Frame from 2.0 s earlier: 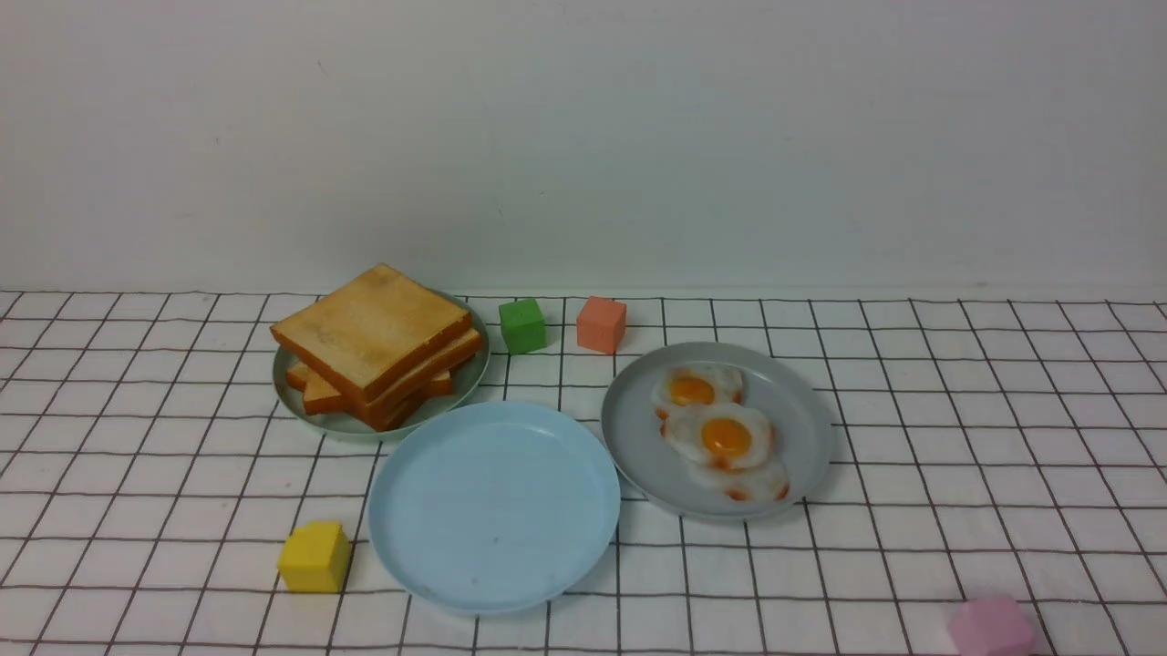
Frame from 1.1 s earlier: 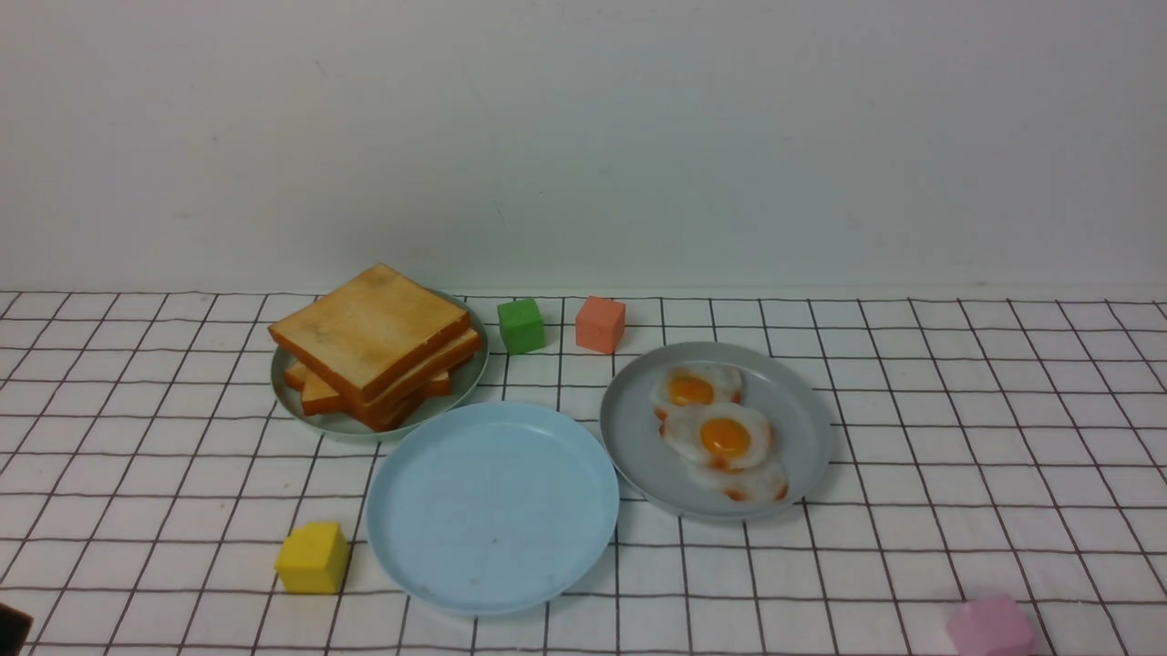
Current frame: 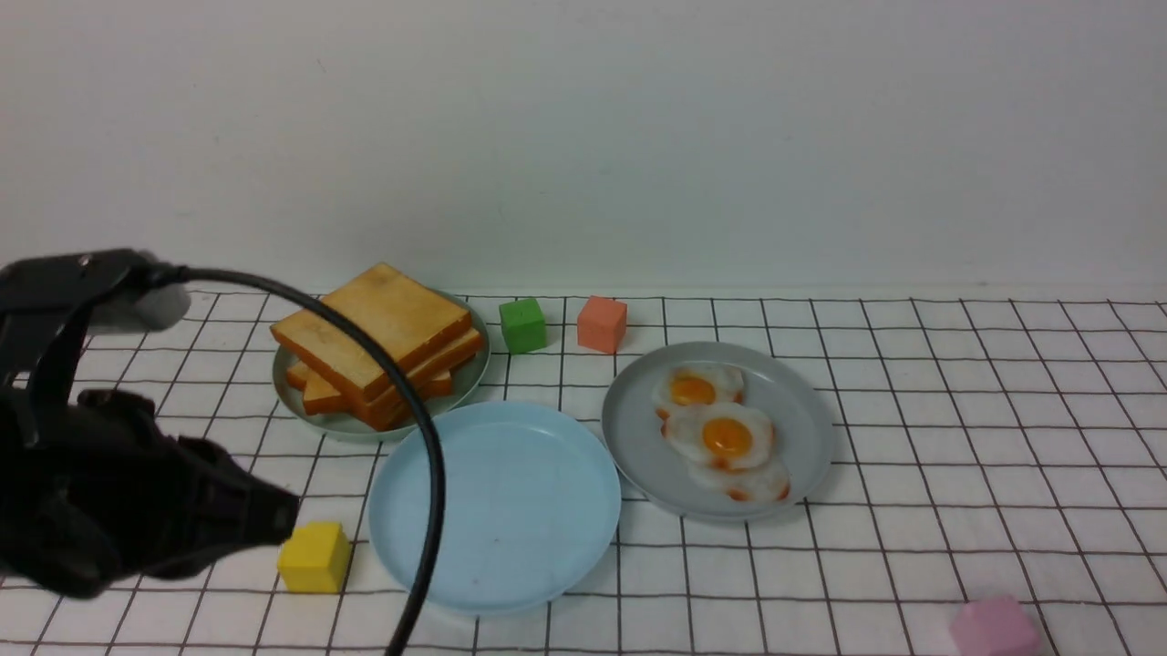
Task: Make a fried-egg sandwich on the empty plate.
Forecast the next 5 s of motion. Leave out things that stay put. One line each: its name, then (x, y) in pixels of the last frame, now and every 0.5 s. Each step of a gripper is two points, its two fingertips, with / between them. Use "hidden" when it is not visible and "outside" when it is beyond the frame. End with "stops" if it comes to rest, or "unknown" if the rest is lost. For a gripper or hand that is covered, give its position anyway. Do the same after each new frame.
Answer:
slice of toast: (372, 330) (372, 330) (372, 330) (370, 328) (368, 326) (367, 326) (392, 317) (441, 402) (478, 488) (490, 508) (490, 508)
robot's left gripper: (281, 515)/(281, 515) (358, 359)/(358, 359) (367, 321)/(412, 339) (375, 336)/(413, 354) (371, 305)/(414, 327) (373, 337)/(413, 361) (396, 325)/(399, 326) (504, 445)/(506, 447) (513, 468)/(542, 491) (519, 353)/(540, 363) (221, 414)/(221, 414)
robot's right gripper: outside outside outside outside outside outside outside outside outside (1067, 463)/(1079, 457) (810, 415)/(838, 414)

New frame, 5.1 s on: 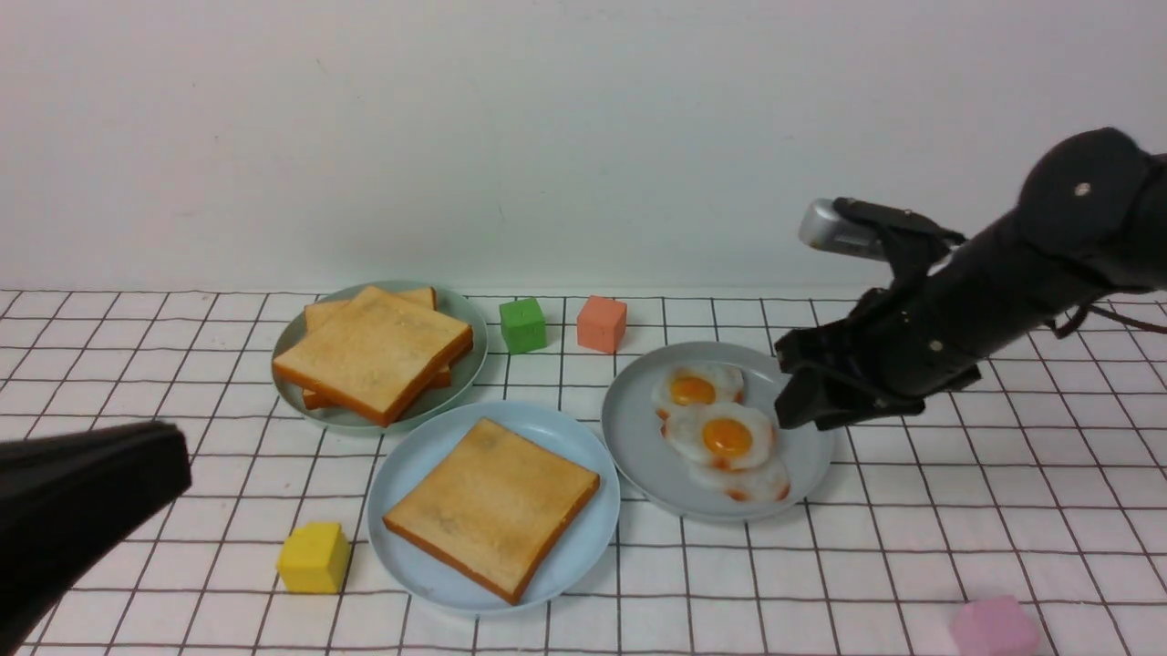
fried egg: (720, 436) (720, 436) (720, 436) (717, 437) (707, 437) (713, 384) (514, 443) (484, 499) (490, 516) stops
robot's left gripper: (178, 454)/(178, 454) (163, 469)/(163, 469) (170, 473)/(170, 473) (172, 482)/(172, 482) (174, 486)/(174, 486) (173, 487)/(173, 487) (167, 526)/(167, 526) (167, 533)/(167, 533) (269, 582)/(269, 582) (366, 369)/(366, 369) (372, 333)/(415, 354)
robot's right gripper: (779, 414)/(812, 416) (751, 399)/(785, 409) (738, 415)/(772, 426) (733, 417)/(767, 430) (741, 420)/(758, 427) (751, 348)/(760, 352) (544, 399)/(553, 403) (515, 456)/(540, 469) (729, 373)/(759, 374) (1031, 364)/(1033, 363) (1069, 431)/(1072, 430)

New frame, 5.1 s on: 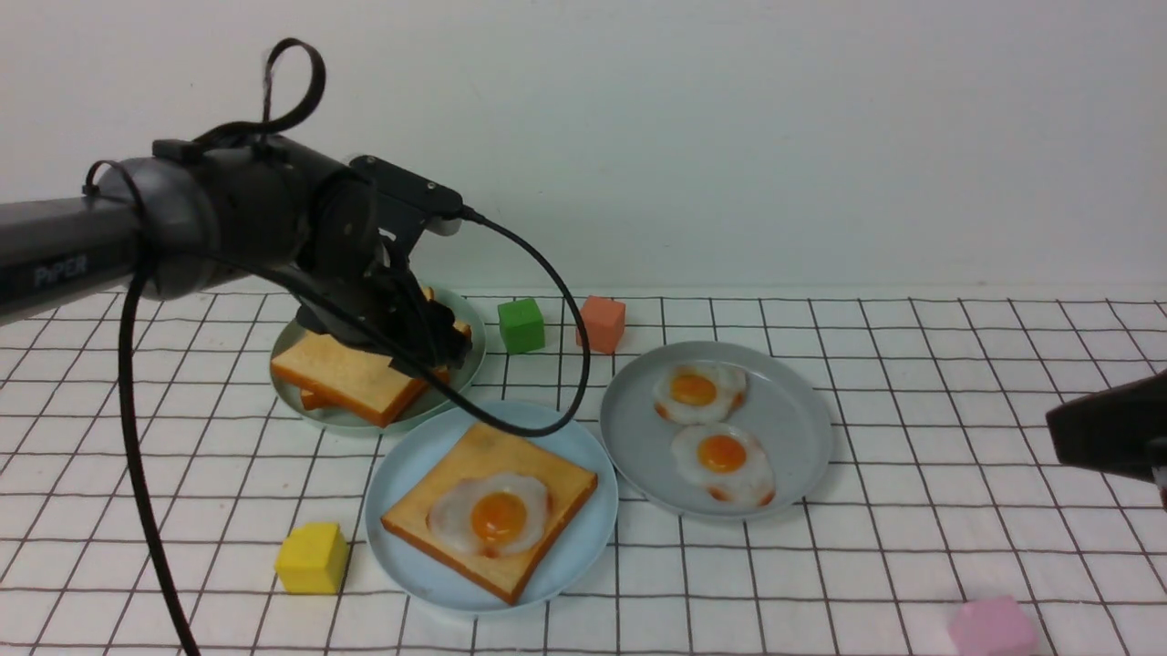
slice of toast: (372, 352) (364, 350) (374, 364) (452, 436) (475, 474) (479, 477) stops
robot's left gripper: (371, 333)/(427, 360) (376, 361)/(425, 390) (378, 325)/(387, 330) (484, 464)/(493, 471) (506, 484)/(514, 491) (502, 477)/(535, 503) (502, 458)/(545, 484) (279, 390)/(279, 390) (169, 647)/(169, 647) outside outside
robot's right gripper: (1062, 433)/(1065, 431) (1057, 434)/(1061, 432) (1054, 447)/(1059, 444) (1053, 449)/(1060, 445) (1054, 459)/(1063, 455) (1051, 453)/(1063, 448) (1054, 457)/(1068, 451) outside outside outside outside

